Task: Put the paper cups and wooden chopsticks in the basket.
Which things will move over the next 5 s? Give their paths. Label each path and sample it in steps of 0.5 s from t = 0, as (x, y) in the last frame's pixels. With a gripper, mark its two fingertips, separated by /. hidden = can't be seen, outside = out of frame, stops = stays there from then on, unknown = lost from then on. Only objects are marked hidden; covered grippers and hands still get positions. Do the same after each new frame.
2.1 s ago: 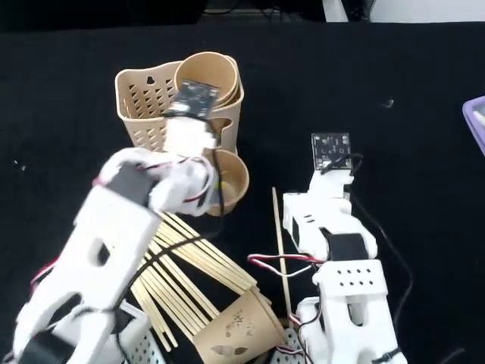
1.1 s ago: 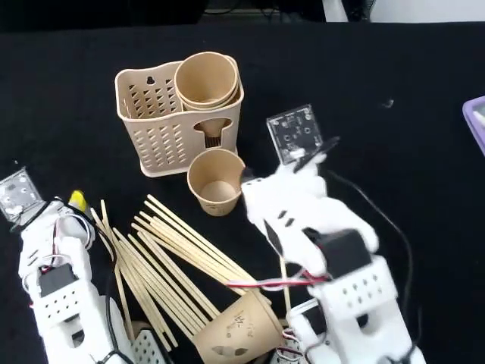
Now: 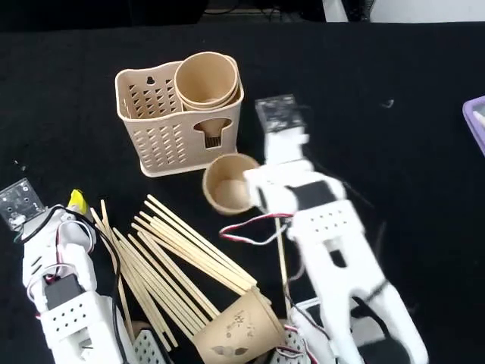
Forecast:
brown paper cup: (231, 184) (234, 137) (209, 76) (202, 70) (206, 83) stops
brown printed paper cup: (239, 329) (239, 329) (239, 329) (239, 329) (239, 329) (239, 329) (239, 329) (239, 329) (217, 335) (205, 338) (197, 339)
right gripper: (247, 182)/(255, 178) (263, 123)/(273, 120) (237, 60)/(247, 57) (226, 56)/(236, 53) (239, 88)/(257, 81) (264, 196)/(280, 185) (264, 275)/(277, 258) (257, 315)/(268, 297) (234, 328)/(243, 299) (222, 328)/(231, 299) (210, 323)/(216, 297)

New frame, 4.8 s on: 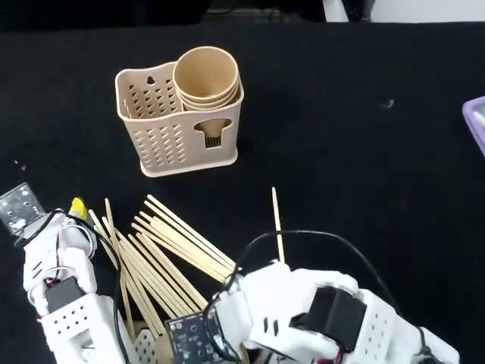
brown printed paper cup: (199, 340) (191, 339) (184, 338) (176, 334) (167, 335) (162, 345) (161, 326) (187, 258) (208, 135) (193, 51) (193, 44)
right gripper: (214, 325)/(222, 300) (200, 319)/(205, 293) (185, 314)/(189, 286) (173, 307)/(177, 280) (167, 311)/(172, 275) (165, 326)/(167, 273) (171, 307)/(176, 288) (201, 235)/(208, 227) (231, 107)/(240, 100) (218, 29)/(227, 24) (216, 29)/(226, 24)

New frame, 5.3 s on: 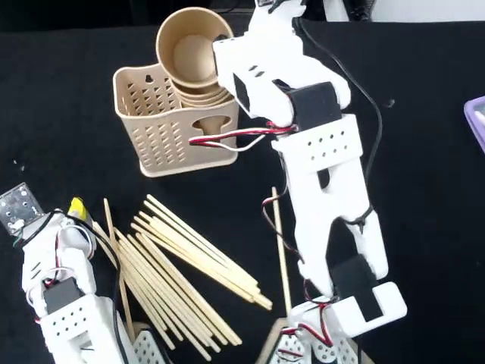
brown printed paper cup: (196, 49) (199, 49) (200, 55) (202, 70) (204, 75) (205, 79) stops
wooden chopstick: (281, 253) (281, 253) (281, 253) (281, 253) (281, 253) (280, 254) (279, 255) (278, 257) (270, 254) (250, 248) (231, 246)
right gripper: (218, 38)/(229, 33) (224, 36)/(235, 32) (224, 42)/(235, 38) (224, 43)/(241, 38) (216, 29)/(239, 22) (225, 64)/(245, 58) (244, 134)/(259, 128) (262, 203)/(274, 199) (256, 232)/(265, 227) (227, 236)/(235, 229) (203, 250)/(214, 236)

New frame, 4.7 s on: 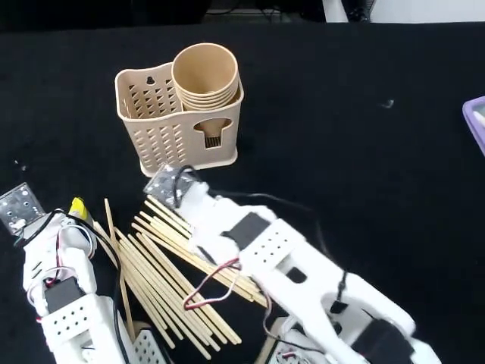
wooden chopstick: (231, 246) (231, 246) (231, 246) (231, 246) (231, 246) (227, 237) (232, 240) (236, 243) (219, 207) (188, 145) (153, 78)
wooden chopstick: (202, 240) (202, 240) (202, 240) (202, 240) (202, 237) (205, 229) (204, 231) stops
wooden chopstick: (202, 246) (202, 246) (202, 246) (202, 243) (203, 241) (209, 231) (222, 237) (234, 242) (222, 208) (192, 148) (157, 82)
wooden chopstick: (212, 260) (212, 260) (212, 260) (212, 260) (212, 260) (222, 244) (228, 244) (234, 245) stops
wooden chopstick: (199, 254) (199, 254) (199, 254) (199, 254) (202, 256) (220, 243) (222, 247) (225, 252) stops
wooden chopstick: (211, 265) (211, 265) (211, 265) (211, 271) (211, 271) (242, 262) (238, 268) (234, 274) (232, 278) stops
right gripper: (206, 241)/(215, 232) (201, 256)/(214, 238) (197, 262)/(214, 234) (199, 262)/(214, 234) (197, 259)/(209, 238) (220, 244)/(227, 234) (226, 245)/(233, 235) (232, 246)/(239, 237) (218, 212)/(225, 204) (188, 155)/(197, 148) (143, 71)/(155, 65)

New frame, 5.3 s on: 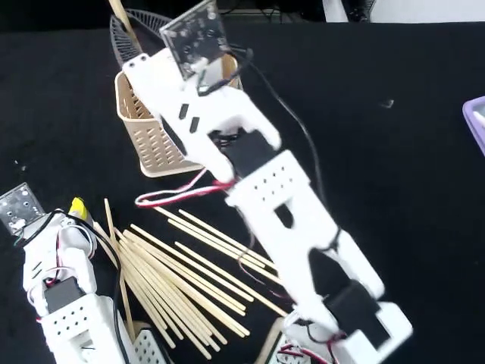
wooden chopstick: (132, 36) (137, 84) (139, 102) stops
wooden chopstick: (203, 234) (203, 234) (203, 234) (203, 234) (203, 235) (202, 237) (166, 144) (130, 52) (110, 73) (90, 94) (83, 120)
wooden chopstick: (135, 42) (159, 74) (168, 87) stops
wooden chopstick: (236, 245) (236, 245) (236, 245) (236, 245) (238, 247) (239, 250) (192, 163) (145, 76) (143, 83) (141, 90) (140, 94)
right gripper: (114, 17)/(127, 11) (115, 44)/(142, 31) (166, 144)/(191, 128) (204, 228)/(223, 211) (209, 244)/(222, 229) (211, 244)/(217, 235) (173, 165)/(183, 154) (136, 86)/(149, 74) (158, 137)/(174, 123) (181, 188)/(198, 173) (198, 234)/(215, 217)

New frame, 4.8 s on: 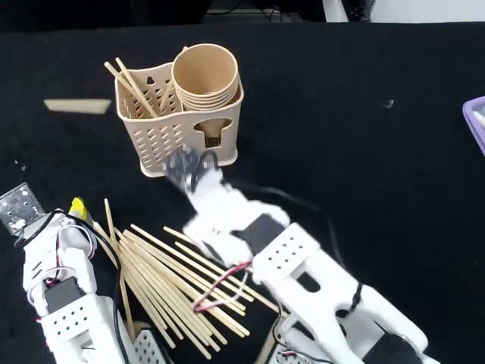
wooden chopstick: (77, 106) (92, 142) (95, 149) stops
wooden chopstick: (140, 94) (140, 94) (140, 94) (140, 94) (140, 94) (140, 94) (139, 94) (134, 95) stops
wooden chopstick: (225, 258) (225, 258) (223, 262) (215, 247) (179, 133) (121, 32) (137, 51) (140, 76) (142, 91) stops
wooden chopstick: (231, 279) (231, 279) (230, 276) (223, 254) (184, 143) (124, 39) (136, 64) (135, 98) (135, 118) stops
left gripper: (70, 201)/(77, 198) (70, 201)/(77, 198) (70, 201)/(77, 198) (70, 201)/(77, 198) (70, 201)/(77, 198) (70, 201)/(77, 198) (66, 200)/(74, 197) (47, 195)/(55, 192) (28, 179)/(40, 173) (33, 150)/(57, 142) (56, 142)/(85, 131)
right gripper: (194, 218)/(213, 203) (203, 256)/(219, 239) (204, 263)/(214, 250) (189, 235)/(197, 227) (158, 121)/(171, 112) (105, 18)/(122, 8) (133, 61)/(151, 48) (182, 155)/(199, 142) (210, 211)/(227, 199) (206, 214)/(223, 202) (204, 215)/(221, 203)

